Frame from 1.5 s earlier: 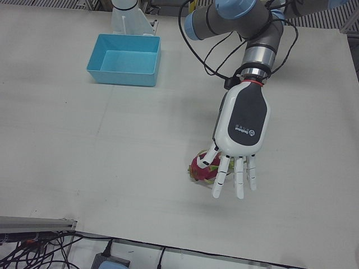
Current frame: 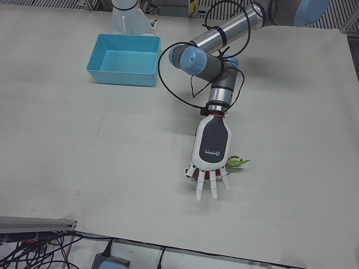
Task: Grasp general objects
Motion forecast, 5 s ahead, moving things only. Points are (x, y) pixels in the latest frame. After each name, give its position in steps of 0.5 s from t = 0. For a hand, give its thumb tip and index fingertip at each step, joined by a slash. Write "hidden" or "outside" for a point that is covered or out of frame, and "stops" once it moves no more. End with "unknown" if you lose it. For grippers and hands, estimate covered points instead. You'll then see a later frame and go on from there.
pink dragon fruit with green leaves: (213, 166) (213, 166) (213, 166) (214, 167) (215, 167) (213, 166) (197, 156) (181, 146) (162, 128) (138, 83) (113, 45)
white five-fingered robot hand: (205, 152)/(187, 175) (207, 154)/(190, 178) (209, 156)/(192, 181) (209, 155)/(193, 178) (209, 154)/(193, 176) (208, 152)/(192, 172) (193, 144)/(176, 160) (179, 135)/(160, 149) (162, 118)/(141, 129) (136, 72)/(116, 80) (110, 35)/(89, 36)

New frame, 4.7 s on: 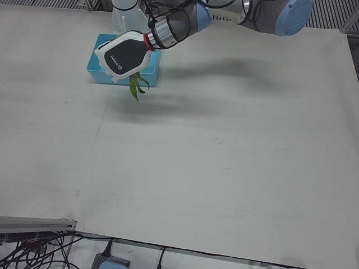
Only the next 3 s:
pink dragon fruit with green leaves: (126, 62) (101, 31) (100, 21) (116, 45) (115, 54) stops
white five-fingered robot hand: (123, 50)/(103, 57) (98, 22)/(76, 18) (98, 13)/(75, 10) (100, 17)/(71, 13) (110, 39)/(83, 34) (140, 86)/(114, 93) (192, 125)/(171, 145)

